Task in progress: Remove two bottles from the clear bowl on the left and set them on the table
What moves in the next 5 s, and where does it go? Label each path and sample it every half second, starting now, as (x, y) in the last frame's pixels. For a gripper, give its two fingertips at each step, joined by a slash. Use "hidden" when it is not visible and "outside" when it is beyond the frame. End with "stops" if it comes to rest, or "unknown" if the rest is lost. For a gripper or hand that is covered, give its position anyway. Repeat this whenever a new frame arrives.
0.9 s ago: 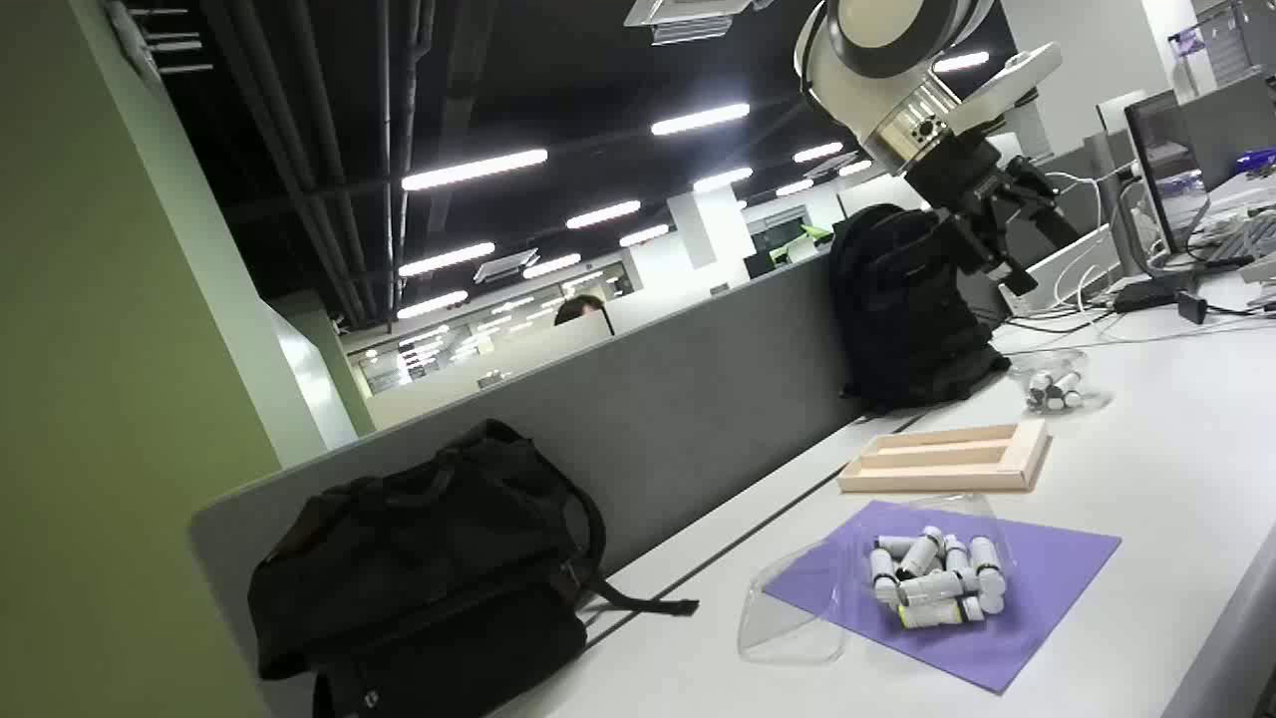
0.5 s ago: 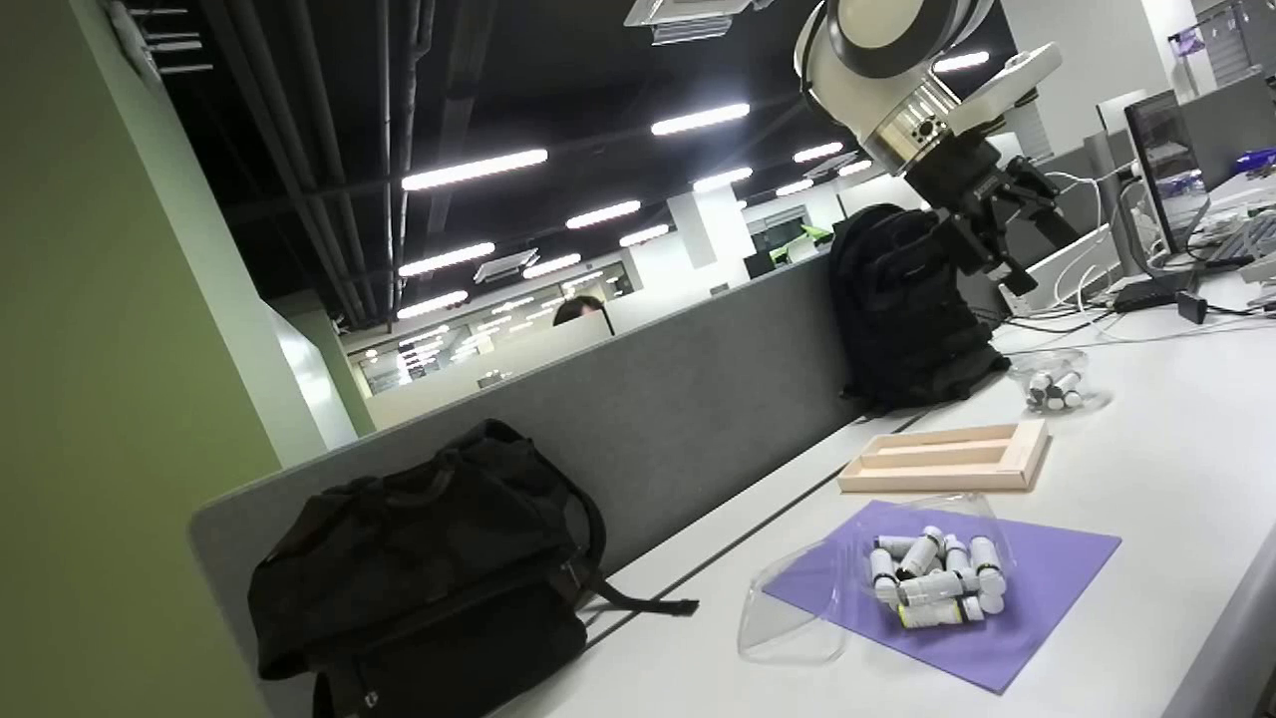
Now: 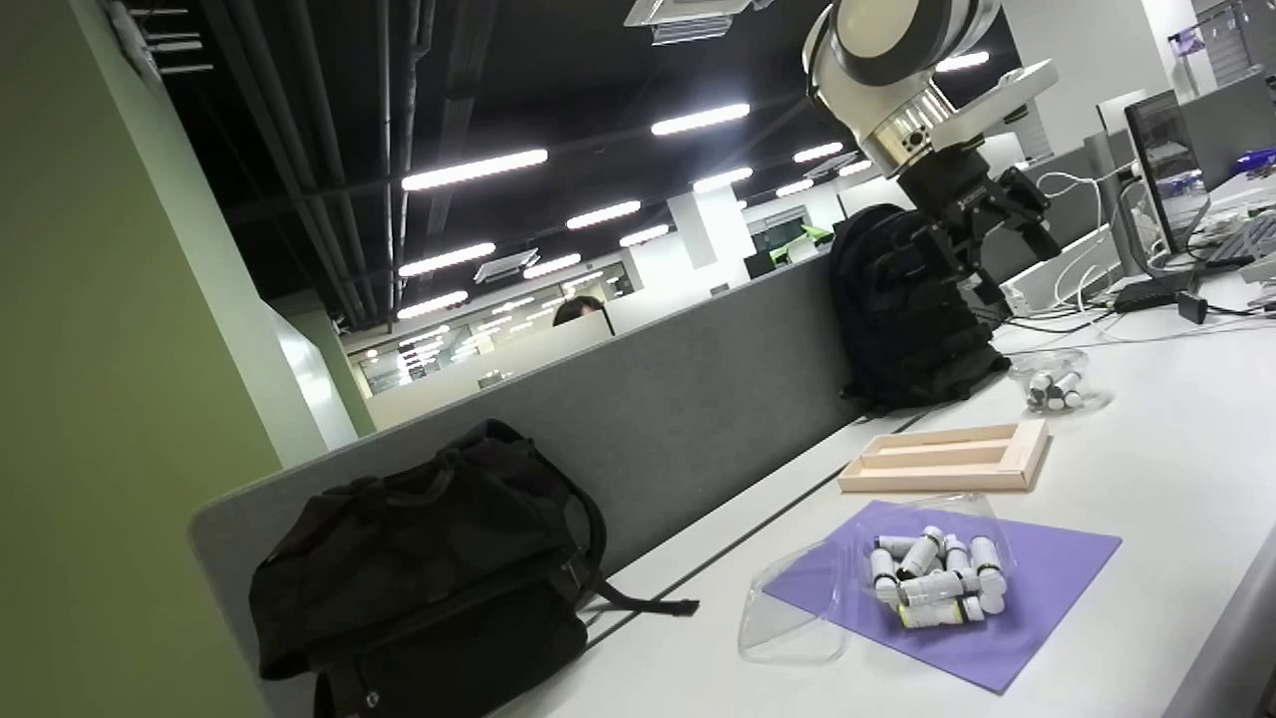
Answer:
small white bottle with dark band: (921, 552) (921, 552) (921, 552) (921, 552) (921, 553) (920, 553) (920, 554) (911, 540) (886, 495) (861, 450) (861, 445)
black robot gripper: (999, 321)/(1053, 253) (928, 364)/(1004, 332) (895, 403)/(974, 379) (864, 442)/(944, 424) (847, 479)/(924, 465) (866, 509)/(929, 497) (886, 538)/(934, 529) (892, 543)/(928, 535) (870, 497)/(902, 490) (848, 450)/(876, 444) (849, 446)/(875, 439)

